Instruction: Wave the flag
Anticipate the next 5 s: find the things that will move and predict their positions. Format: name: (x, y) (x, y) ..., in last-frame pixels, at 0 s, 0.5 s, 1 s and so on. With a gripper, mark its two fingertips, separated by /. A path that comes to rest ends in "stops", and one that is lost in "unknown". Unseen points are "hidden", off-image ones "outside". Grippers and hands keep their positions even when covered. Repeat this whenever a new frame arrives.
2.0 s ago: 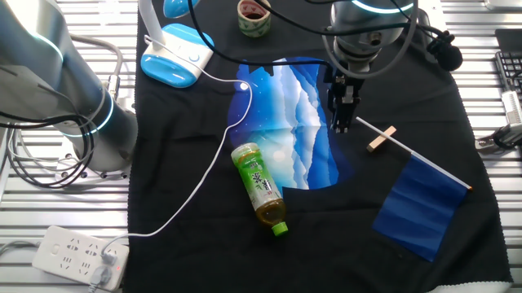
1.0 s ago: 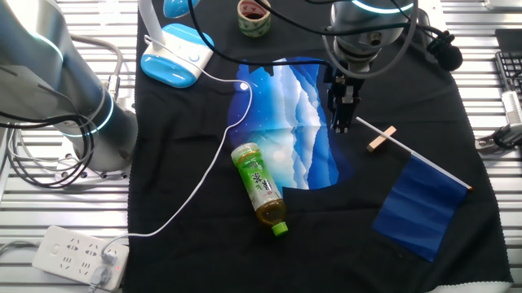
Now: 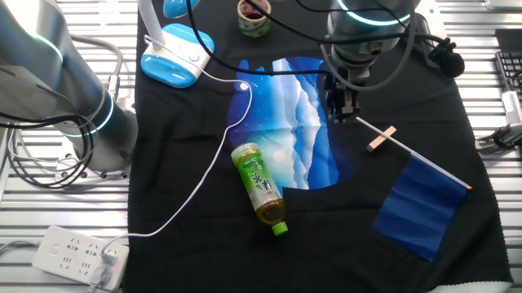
gripper: (332, 102)/(334, 115) (333, 107)/(333, 108) (333, 109)/(333, 109) (336, 115)/(336, 115) (357, 114)/(357, 114) (358, 120)/(358, 120) (365, 120)/(365, 120) (371, 120)/(371, 120) (377, 120)/(377, 120) (382, 121)/(382, 121) (380, 124)/(380, 124)

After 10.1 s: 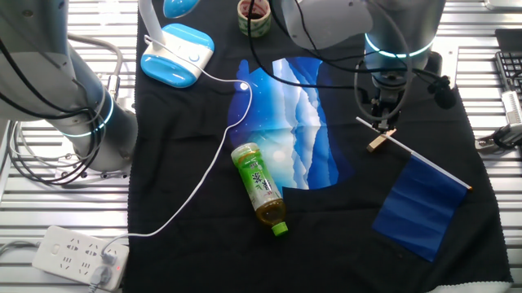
blue flag with white pole: (418, 200) (418, 200) (418, 200) (418, 200) (418, 200) (418, 200) (418, 200) (418, 200) (418, 200) (418, 200) (431, 190)
gripper: (385, 121)/(384, 129) (385, 119)/(384, 126) (383, 119)/(382, 127) (380, 120)/(379, 128) (377, 121)/(376, 129) (376, 123)/(375, 130) (376, 124)/(375, 131) (376, 125)/(375, 132) stops

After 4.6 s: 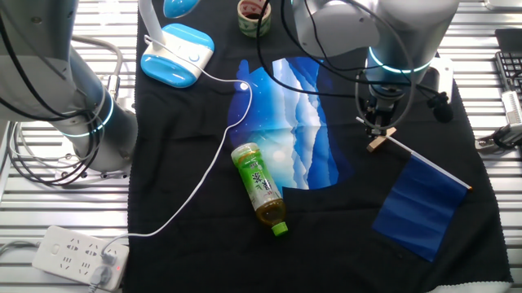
blue flag with white pole: (418, 200) (435, 188) (444, 179) (442, 175) (439, 170) (436, 162) (431, 151) (426, 142) (421, 137) (418, 136) (419, 130)
gripper: (375, 126)/(374, 133) (374, 129)/(374, 130) (374, 129)/(374, 130) (375, 126)/(375, 127) (375, 119)/(375, 120) (373, 107)/(373, 108) (371, 98)/(370, 99) (366, 91)/(365, 92) (358, 91)/(358, 92) (354, 91)/(354, 92) (353, 86)/(353, 87)

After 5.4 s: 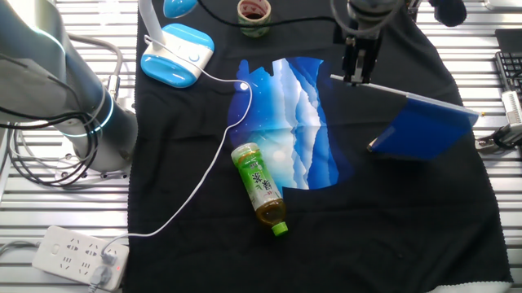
blue flag with white pole: (421, 123) (425, 119) (428, 115) (429, 115) (445, 106) (458, 85) (422, 107) (416, 125) (418, 118) stops
gripper: (352, 82)/(352, 83) (358, 76)/(358, 77) (358, 75)/(357, 76) (358, 74)/(357, 76) (388, 47)/(388, 48) (377, 52)/(377, 54) (343, 76)/(343, 78) (344, 76)/(344, 77) (344, 76)/(344, 77) (350, 75)/(350, 76) (347, 82)/(347, 83)

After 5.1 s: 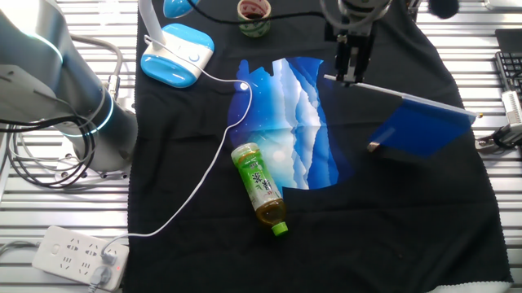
blue flag with white pole: (418, 121) (416, 126) (416, 130) (411, 131) (410, 134) (409, 138) (408, 140) stops
gripper: (346, 83)/(346, 84) (353, 84)/(352, 85) (347, 92)/(347, 93) (347, 95)/(347, 96) (345, 101)/(345, 102) (345, 111)/(345, 113) (346, 117)/(346, 118) (348, 120)/(348, 121) (348, 124)/(348, 125) stops

